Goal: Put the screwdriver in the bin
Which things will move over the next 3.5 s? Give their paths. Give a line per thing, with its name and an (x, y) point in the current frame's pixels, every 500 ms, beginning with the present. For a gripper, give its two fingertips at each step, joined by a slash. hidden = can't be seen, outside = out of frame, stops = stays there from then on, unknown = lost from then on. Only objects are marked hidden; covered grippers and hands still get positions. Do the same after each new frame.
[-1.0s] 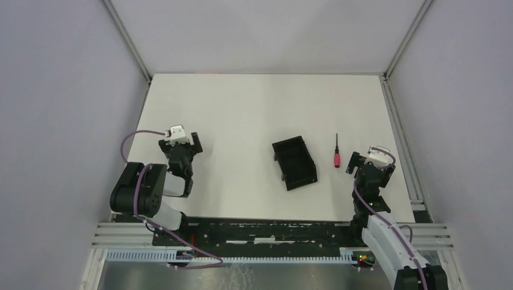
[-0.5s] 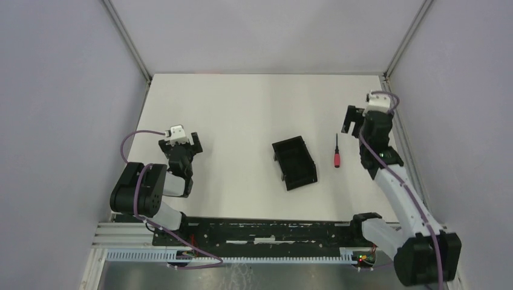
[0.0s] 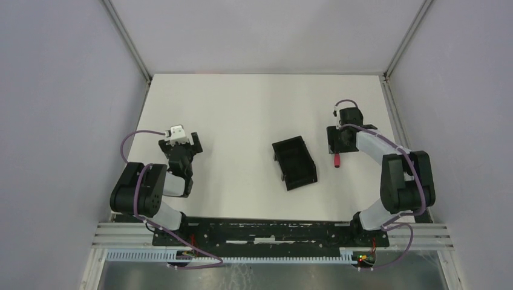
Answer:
red-handled screwdriver: (337, 151) (339, 148) (314, 127) (302, 164) stops
right gripper: (331, 151)/(353, 150) (337, 148)/(343, 147) (312, 130)/(318, 128) (300, 163)/(306, 160) (291, 159)/(309, 158) (305, 147)/(332, 143) (332, 157)/(366, 158) (334, 163)/(368, 166)

